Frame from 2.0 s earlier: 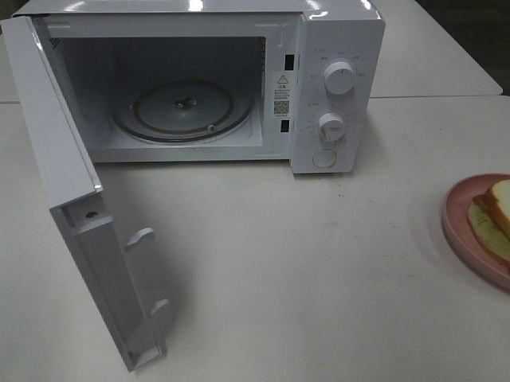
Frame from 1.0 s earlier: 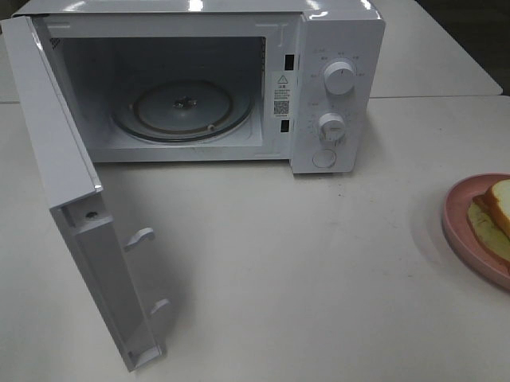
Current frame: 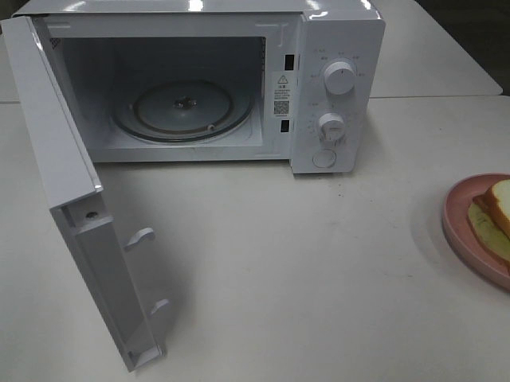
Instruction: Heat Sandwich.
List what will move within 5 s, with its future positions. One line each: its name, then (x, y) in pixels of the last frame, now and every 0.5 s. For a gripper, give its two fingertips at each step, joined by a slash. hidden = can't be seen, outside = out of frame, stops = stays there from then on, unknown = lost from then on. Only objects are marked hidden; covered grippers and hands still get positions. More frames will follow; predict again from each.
white microwave door: (78, 181) (78, 181) (78, 181) (78, 181) (78, 181) (78, 181) (78, 181) (86, 177) (115, 162) (148, 139) (164, 120)
black robot gripper: outside outside outside outside outside outside outside outside (82, 144)/(90, 189) (140, 130)/(158, 167) (192, 108)/(219, 136)

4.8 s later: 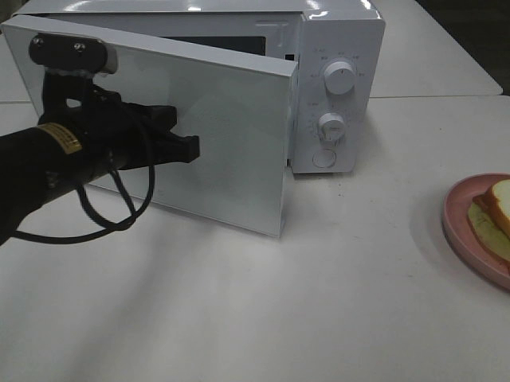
white microwave door: (162, 126) (167, 111) (168, 103) stops
black robot gripper: (175, 116)/(198, 148) (217, 95)/(249, 119) (256, 92)/(289, 111) (255, 91)/(289, 110) (255, 90)/(289, 109) (241, 100)/(275, 118) (243, 158)/(237, 172) (194, 210)/(139, 212) (91, 227)/(37, 221) (20, 225)/(0, 221) outside

